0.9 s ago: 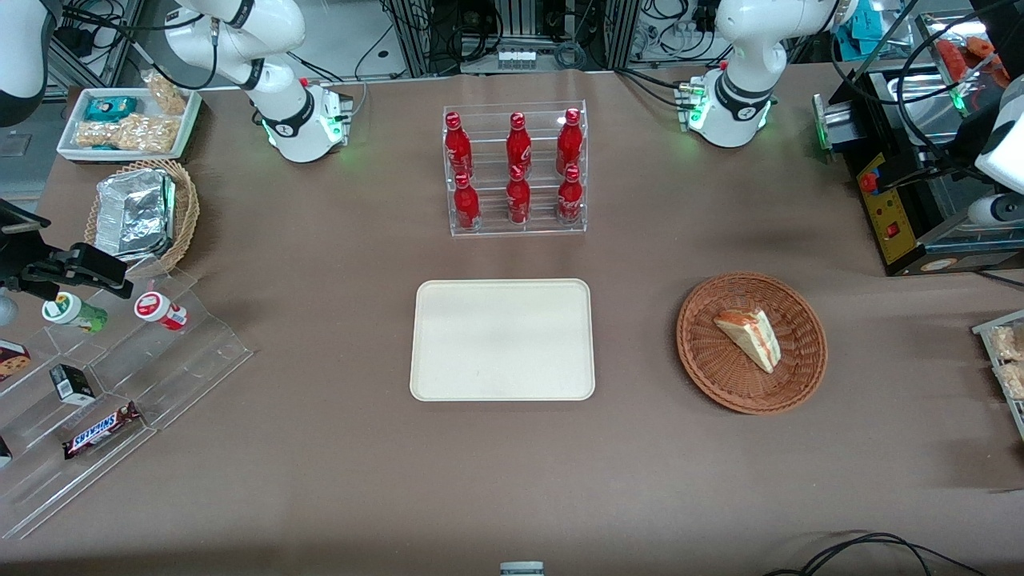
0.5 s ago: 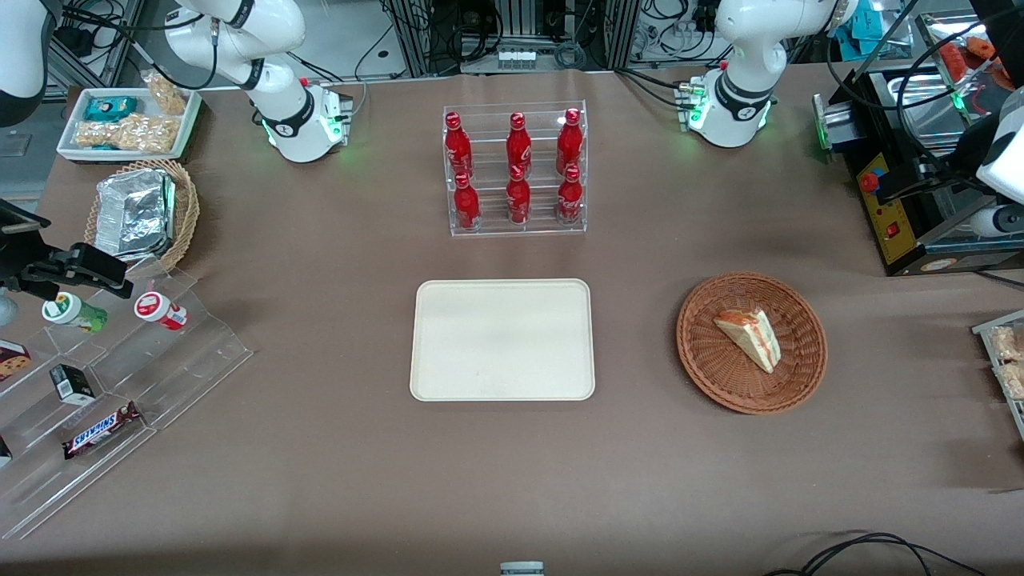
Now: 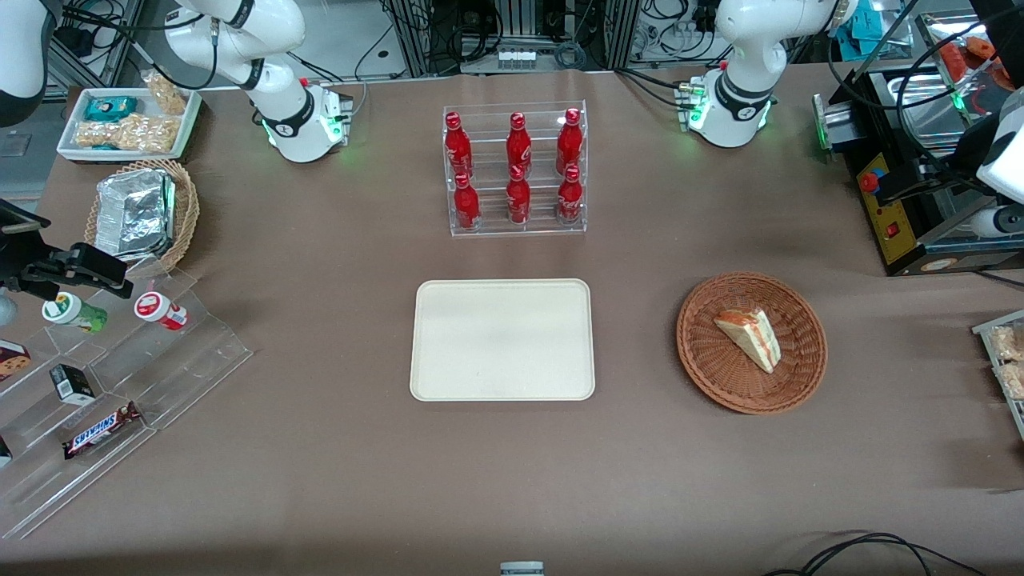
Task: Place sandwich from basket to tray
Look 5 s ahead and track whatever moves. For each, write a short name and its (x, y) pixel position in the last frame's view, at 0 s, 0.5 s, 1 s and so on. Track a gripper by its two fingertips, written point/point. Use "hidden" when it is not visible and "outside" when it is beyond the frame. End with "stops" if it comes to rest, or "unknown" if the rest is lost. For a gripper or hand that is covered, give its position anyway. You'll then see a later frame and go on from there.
triangular sandwich: (750, 338) (750, 338) (750, 338) (750, 338) (750, 338) (750, 338) (750, 338) (750, 338) (745, 337) (686, 327) (561, 317)
gripper: (881, 200)/(948, 189) (875, 210)/(941, 199) (829, 272)/(883, 255) (766, 321)/(807, 294) (746, 332)/(779, 301) (741, 335)/(771, 303) (747, 336)/(775, 304) (737, 337)/(758, 308) (748, 332)/(753, 324) (678, 312)/(684, 307) (540, 286)/(548, 283)

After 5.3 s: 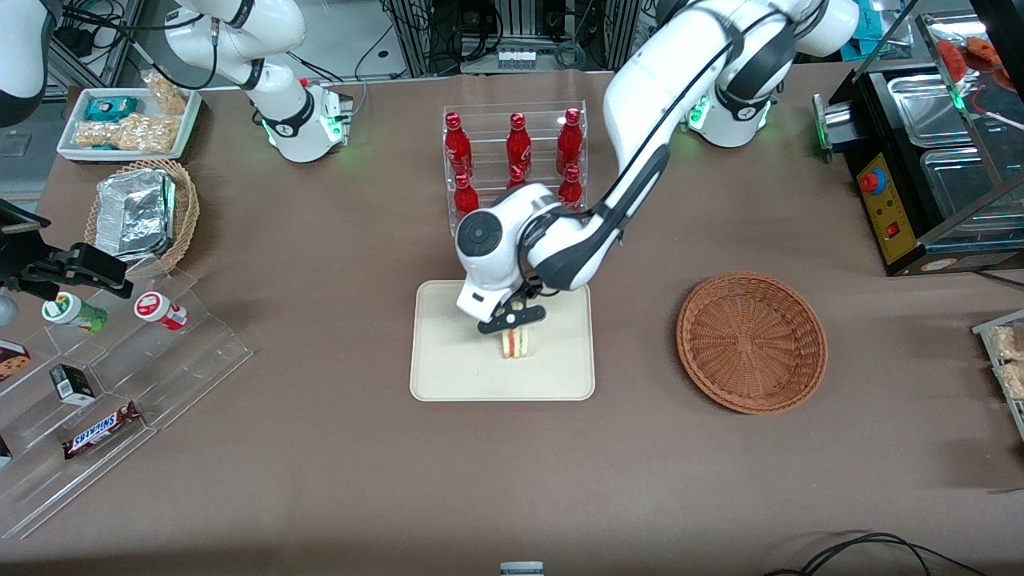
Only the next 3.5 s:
gripper: (507, 309)/(522, 304) (486, 330)/(525, 319) (527, 323)/(574, 305) (666, 271)/(722, 257) (810, 246)/(870, 234) (884, 198)/(952, 194) (878, 196)/(946, 193) (873, 205)/(941, 196)

